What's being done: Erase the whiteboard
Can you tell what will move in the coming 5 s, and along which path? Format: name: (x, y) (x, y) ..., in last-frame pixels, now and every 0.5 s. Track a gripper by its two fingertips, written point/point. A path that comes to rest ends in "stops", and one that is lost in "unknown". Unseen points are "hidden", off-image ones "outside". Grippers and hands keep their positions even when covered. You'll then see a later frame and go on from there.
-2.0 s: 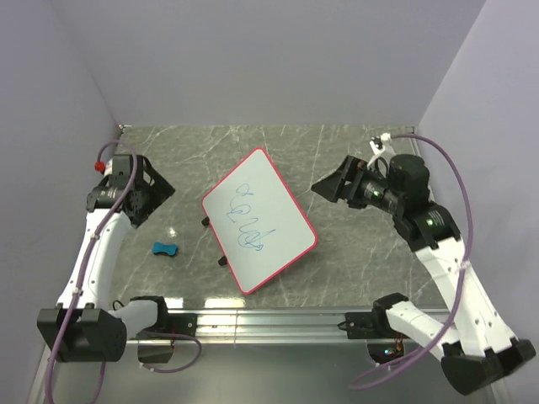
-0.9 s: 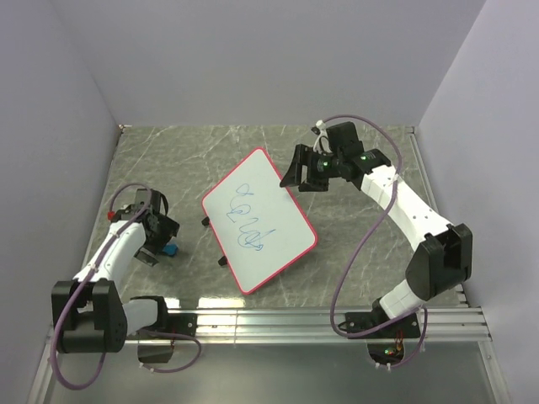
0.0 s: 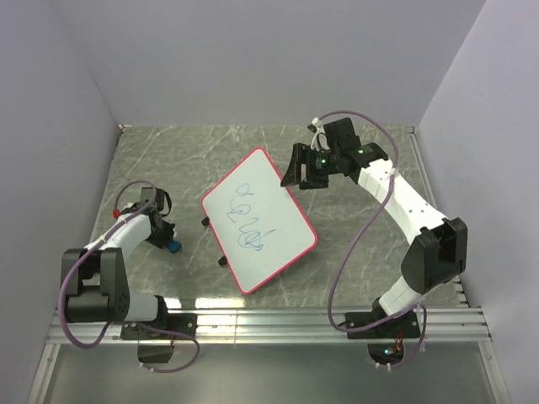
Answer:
blue eraser: (170, 242) (190, 217) (242, 207) (269, 220) (268, 228) (252, 224) (253, 233) (254, 238) (253, 244) (252, 249) (240, 246)
robot's left gripper: (168, 242)/(168, 241) (178, 210)/(179, 209) (249, 200)/(250, 200) (275, 213)/(276, 213) (273, 230)/(274, 230) (242, 219)/(243, 219) (266, 243)/(267, 243) (245, 231)/(246, 231) (265, 251)/(266, 251) (242, 236)/(242, 236) (258, 246)/(259, 246)
robot's right gripper: (282, 184)/(300, 187) (276, 186)/(291, 189) (275, 195)/(275, 195) stops

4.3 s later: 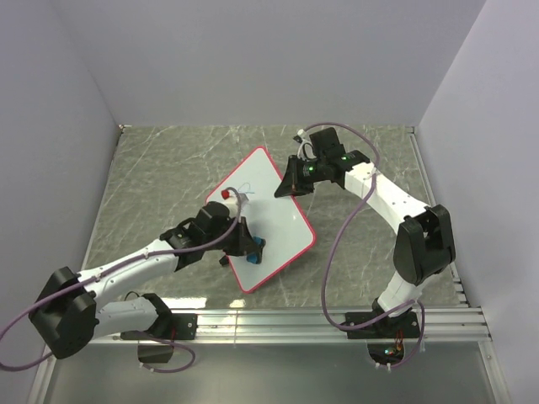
blue eraser: (256, 250) (244, 247) (233, 244) (235, 235) (245, 219) (240, 220) (239, 216) (237, 210) (238, 201) (249, 198) (229, 194)
robot's left gripper: (257, 248)/(258, 248) (249, 237)/(250, 237) (238, 243)/(239, 243) (239, 237)/(240, 236) (245, 214)/(245, 214) (240, 217)/(241, 217) (225, 206)/(226, 206) (233, 206)/(233, 206) (232, 193)/(232, 193) (258, 201)/(259, 201) (230, 193)/(231, 193)
robot's right gripper: (276, 195)/(277, 196) (277, 195)/(278, 195) (276, 195)/(277, 195) (277, 192)/(278, 193) (277, 192)/(278, 192) (275, 190)/(276, 191) (270, 184)/(271, 184) (274, 190)/(275, 190) stops

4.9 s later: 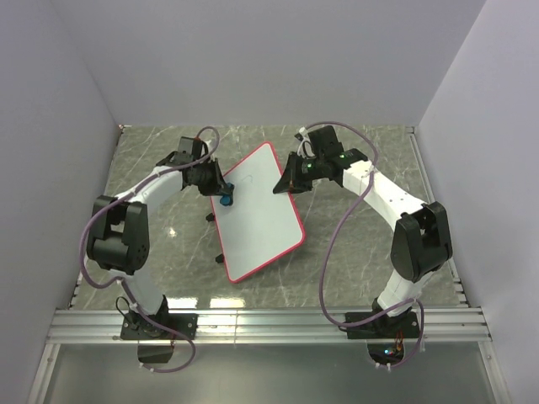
blue eraser: (227, 194) (238, 187) (249, 180) (256, 175) (233, 183) (251, 217) (245, 230) (216, 228) (193, 223) (179, 229) (182, 226)
robot's left gripper: (230, 193)/(231, 193) (257, 187)/(258, 187) (233, 187)/(234, 187) (260, 166)/(261, 166) (231, 184)/(231, 184) (252, 217)/(253, 217) (247, 224)/(248, 224) (217, 234)/(217, 234) (189, 213)/(190, 213) (169, 230)/(182, 224) (167, 232)/(187, 223)
robot's right gripper: (275, 192)/(276, 192) (275, 192)/(276, 192) (275, 192)/(276, 192) (272, 189)/(272, 190) (274, 193)/(275, 194) (272, 192)/(273, 192) (272, 191)/(272, 191) (273, 193)/(274, 194) (272, 194)/(274, 194) (267, 195)/(281, 198) (267, 180)/(289, 182)

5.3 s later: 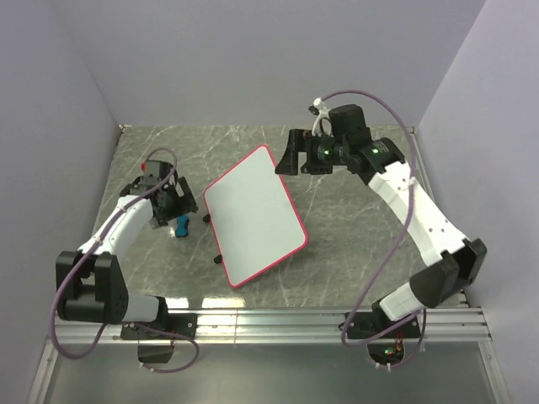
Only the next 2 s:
robot's left gripper: (168, 222)/(194, 210) (152, 174)/(181, 162) (154, 182)/(182, 173) (151, 201)/(178, 190) (195, 210)/(216, 209)
robot's right gripper: (277, 170)/(300, 170) (311, 183)/(335, 182) (325, 188)/(350, 192) (318, 200)/(342, 201) (312, 203)/(335, 205)

